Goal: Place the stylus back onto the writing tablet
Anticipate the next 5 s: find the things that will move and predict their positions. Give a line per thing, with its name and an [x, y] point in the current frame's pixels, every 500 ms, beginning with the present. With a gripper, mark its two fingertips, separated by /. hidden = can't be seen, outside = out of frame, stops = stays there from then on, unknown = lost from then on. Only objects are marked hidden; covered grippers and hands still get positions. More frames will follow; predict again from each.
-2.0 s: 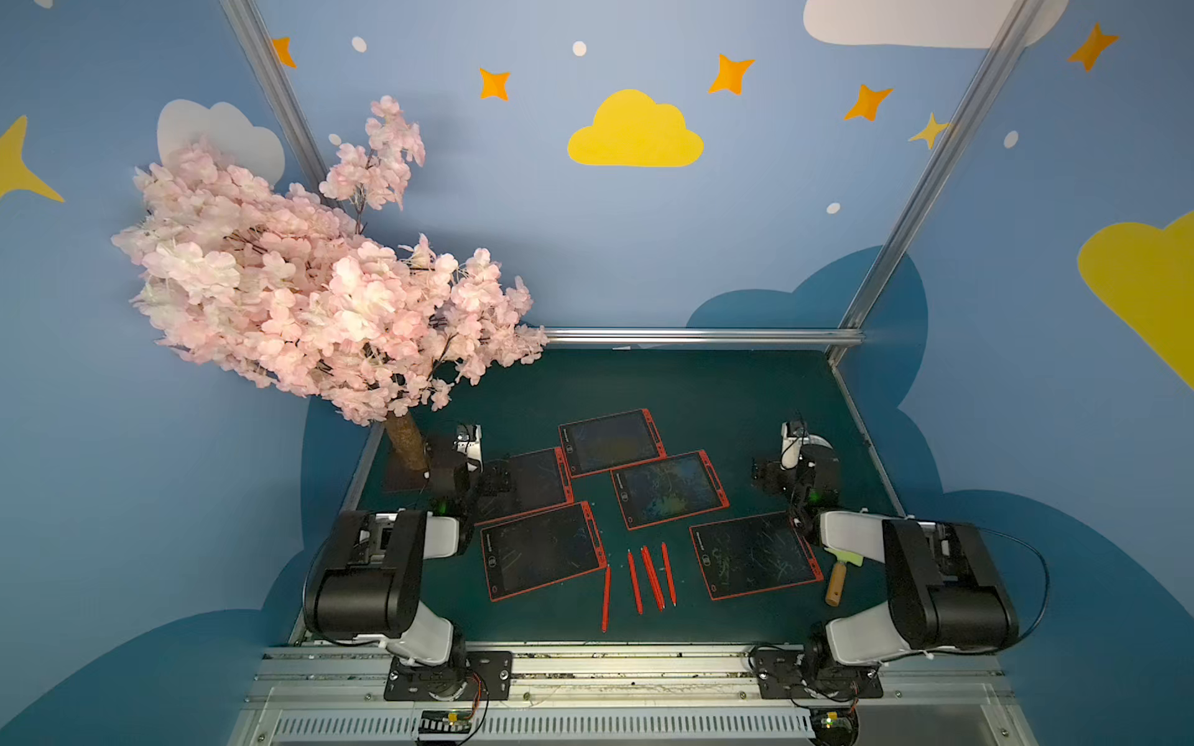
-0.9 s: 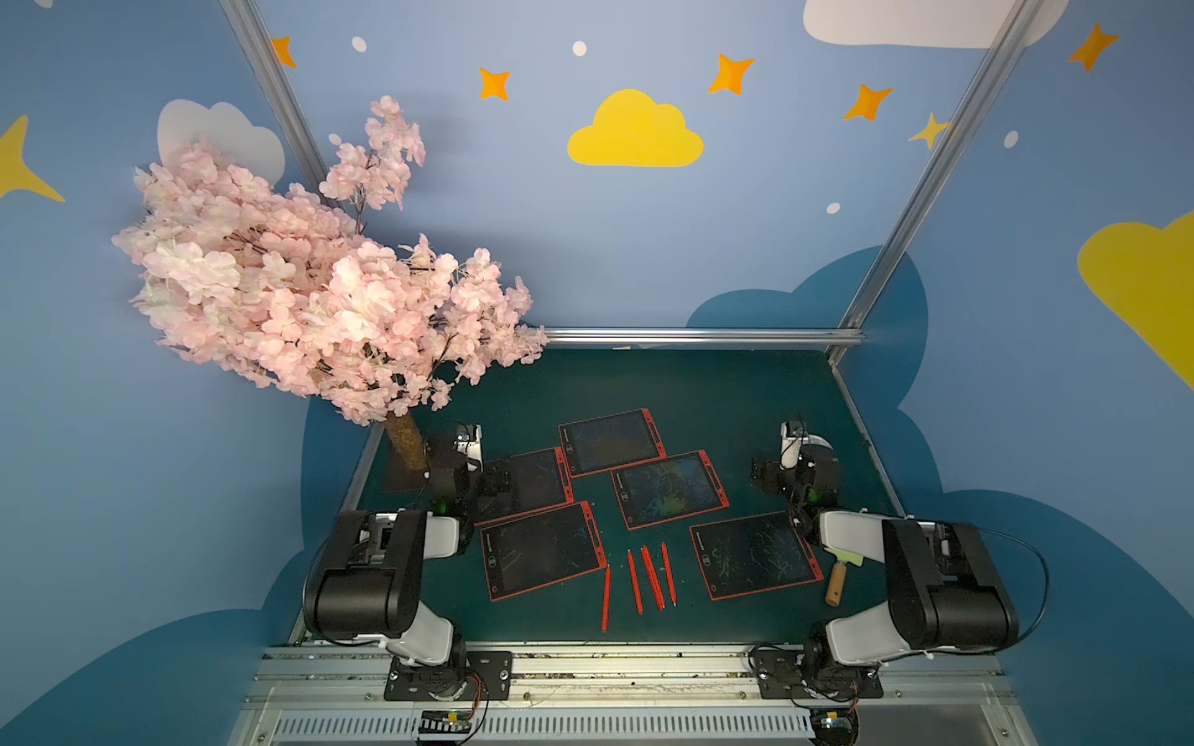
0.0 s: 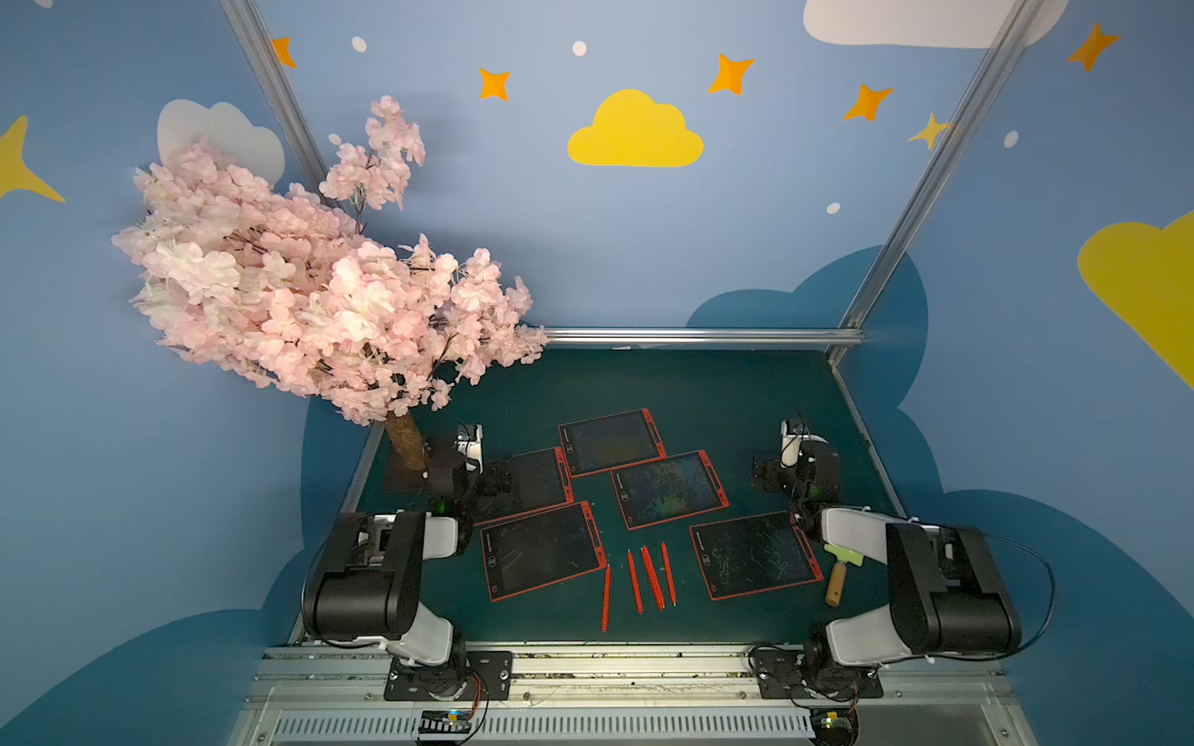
red-framed writing tablet: [756, 554] [756, 554] [756, 554] [756, 554] [756, 554] [756, 554] [756, 554] [750, 552] [738, 546] [713, 527] [694, 508]
red-framed writing tablet: [668, 489] [668, 489] [668, 489] [668, 489] [668, 489] [668, 489] [668, 489] [668, 489] [668, 489] [660, 476] [648, 459]
red-framed writing tablet: [610, 442] [610, 442] [610, 442] [610, 442] [610, 442] [610, 442] [610, 442] [610, 442] [610, 442] [605, 431] [598, 418]
left gripper: [513, 490]/[511, 461] [545, 433]/[549, 399] [588, 461]/[601, 432] [610, 492]/[629, 466] stops
right gripper: [757, 487]/[754, 459] [735, 451]/[735, 421] [727, 490]/[725, 459] [709, 543]/[705, 509] [727, 569]/[720, 539] [748, 579]/[741, 551] [753, 588]/[742, 562] [738, 582]/[727, 556] [723, 573]/[712, 546] [695, 559]/[686, 532] [672, 549]/[666, 521]

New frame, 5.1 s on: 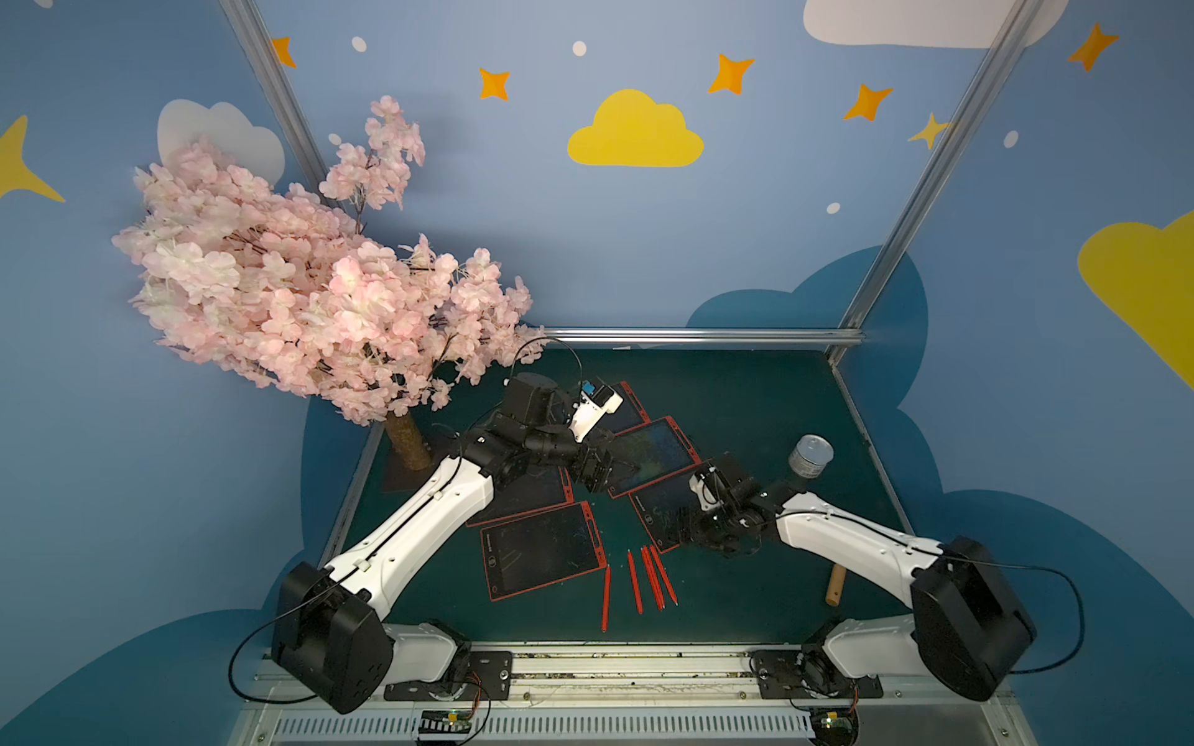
red stylus: [664, 574] [664, 574] [664, 575] [664, 576] [664, 576] [668, 570] [687, 541] [692, 516] [676, 504] [663, 501] [660, 500]
left gripper: [610, 492]/[629, 464] [607, 494]/[626, 466] [605, 495]/[623, 467] [602, 497]/[621, 469] [601, 497]/[619, 470] [602, 497]/[618, 468] [612, 498]/[616, 466] [630, 487]/[628, 456] [644, 478]/[641, 450] [654, 474]/[650, 449] [656, 473]/[654, 456]
right gripper: [668, 546]/[662, 518] [665, 574]/[658, 548] [662, 584]/[654, 559] [659, 588]/[651, 565] [658, 589]/[651, 570] [667, 579]/[662, 569] [687, 553]/[685, 544] [692, 531]/[692, 521] [677, 518]/[676, 509] [666, 515]/[664, 505] [663, 512]/[661, 502]

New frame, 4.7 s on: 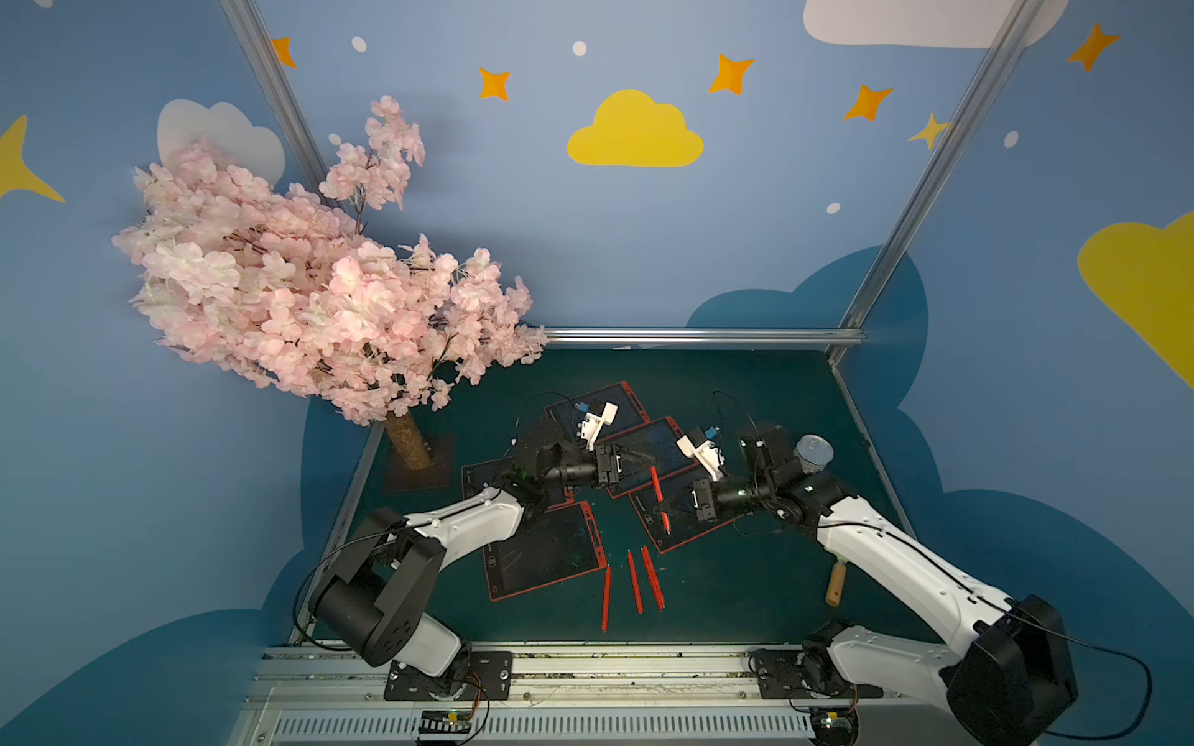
left gripper: [657, 474]/[653, 449] [655, 472]/[655, 461] [654, 473]/[654, 463] [652, 477]/[653, 468] [653, 486]/[655, 479] [658, 491]/[660, 483] [657, 495]/[660, 486] [655, 496]/[659, 487] [655, 496]/[659, 486] [654, 501]/[657, 479] [651, 495]/[652, 466]

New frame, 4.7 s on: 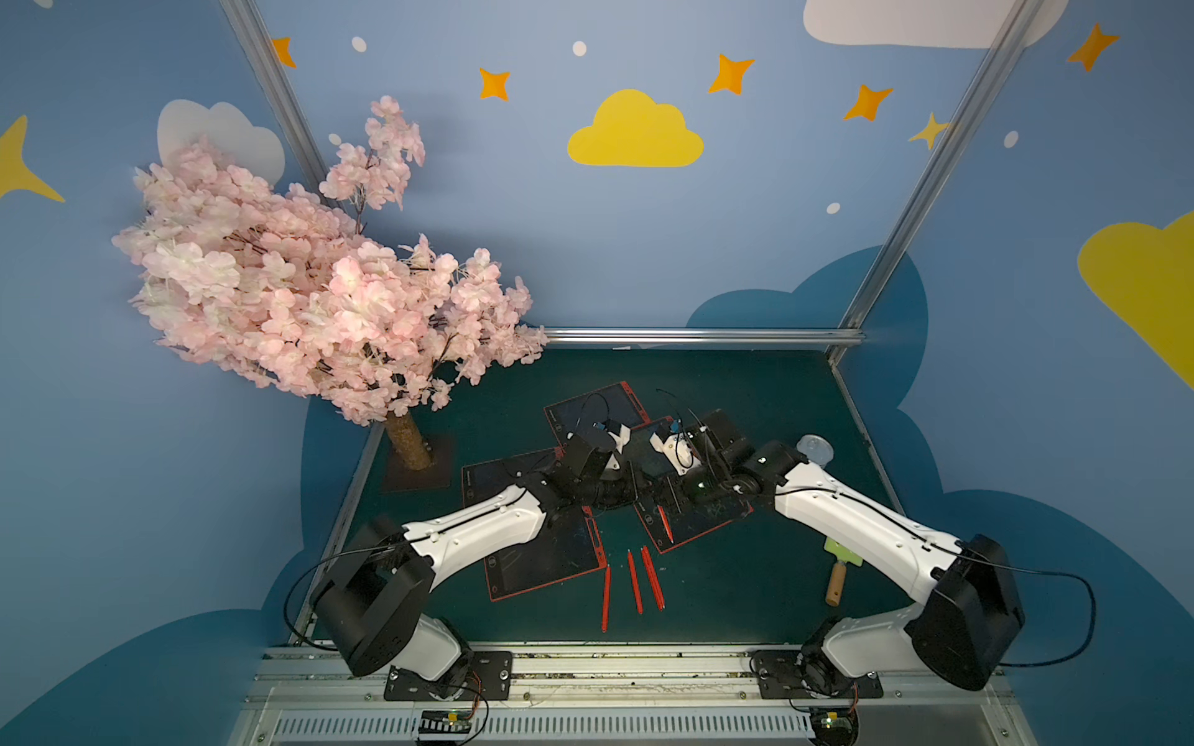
red stylus: [664, 511] [673, 507] [681, 504] [695, 466] [695, 442] [692, 438] stops
left gripper: [653, 504]/[657, 476] [650, 491]/[650, 462] [647, 477]/[644, 448] [655, 499]/[656, 468] [660, 511]/[665, 479] stops
right gripper: [662, 507]/[659, 498] [671, 503]/[667, 493] [679, 498]/[675, 489] [693, 462]/[689, 453] [693, 440]/[689, 432] [690, 435]/[686, 428] stops

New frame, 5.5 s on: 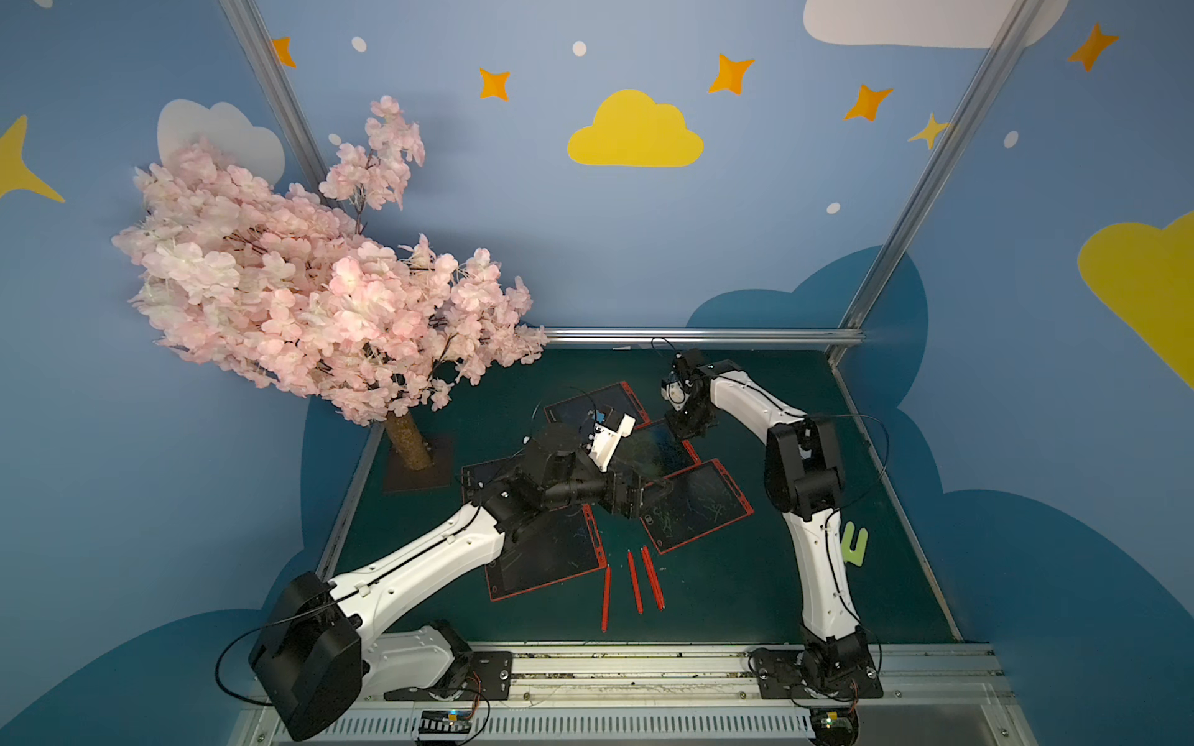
left gripper: [662, 513]/[670, 481] [662, 513]/[670, 481] [662, 513]/[670, 481] [662, 513]/[670, 481] [662, 515]/[670, 483] [657, 515]/[664, 484] [647, 515]/[653, 485] [638, 490]/[641, 462] [622, 469]/[630, 446] [622, 464]/[633, 443] [633, 448]/[645, 429]
right gripper: [683, 438]/[679, 431] [685, 440]/[681, 433] [686, 444]/[683, 436] [685, 442]/[681, 434] [683, 440]/[677, 432] [690, 448]/[680, 435] [702, 467]/[692, 446] [714, 486]/[708, 459] [724, 492]/[720, 462] stops

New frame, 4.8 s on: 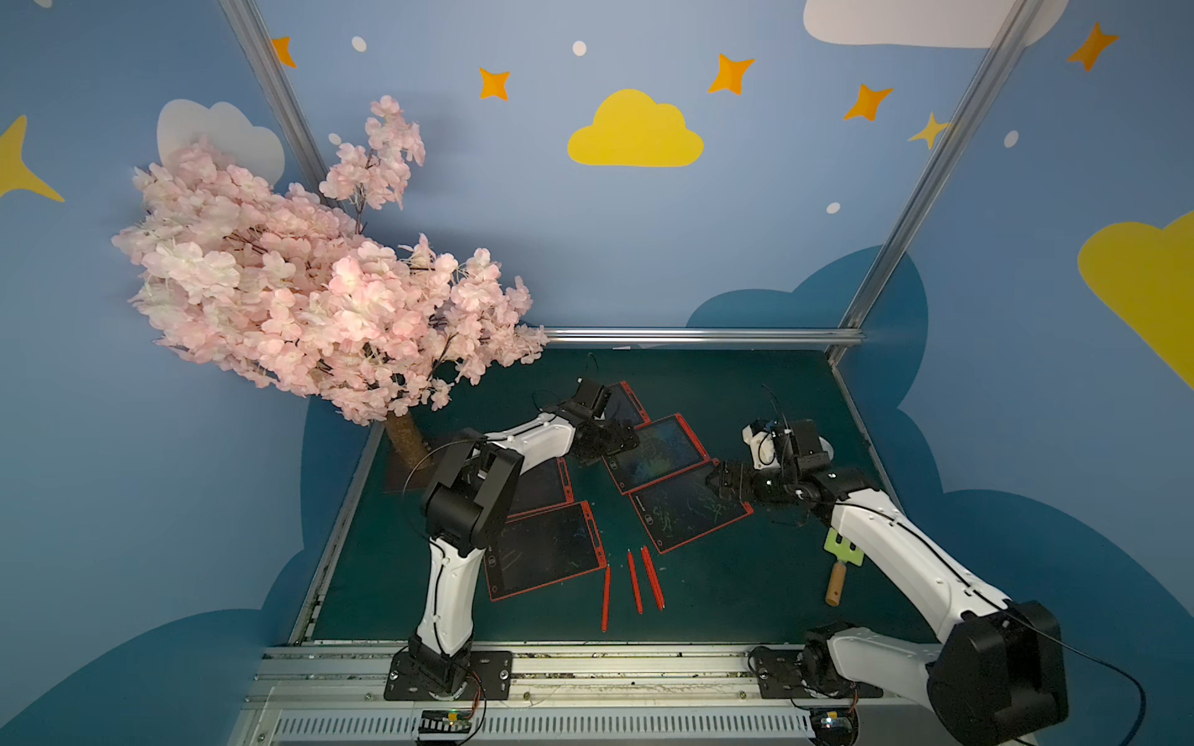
red stylus: [694, 436] [714, 429] [723, 428] stops
red-framed writing tablet: [655, 453] [673, 443] [682, 439] stops
left gripper: [629, 455]/[640, 436] [640, 438]/[652, 417] [644, 434]/[657, 411] [644, 451]/[656, 427] [644, 494]/[655, 469] [646, 506]/[660, 481] [649, 496]/[664, 472] [644, 481]/[659, 457] [640, 467]/[654, 443] [639, 484]/[645, 458] [623, 518]/[628, 491]
right gripper: [713, 494]/[707, 466] [727, 491]/[729, 465] [734, 490]/[740, 464] [735, 491]/[743, 465] [731, 490]/[741, 464] [729, 486]/[738, 460] [721, 486]/[730, 460] [711, 488]/[718, 462] [701, 492]/[706, 466] [692, 515]/[694, 487] [681, 535]/[681, 506]

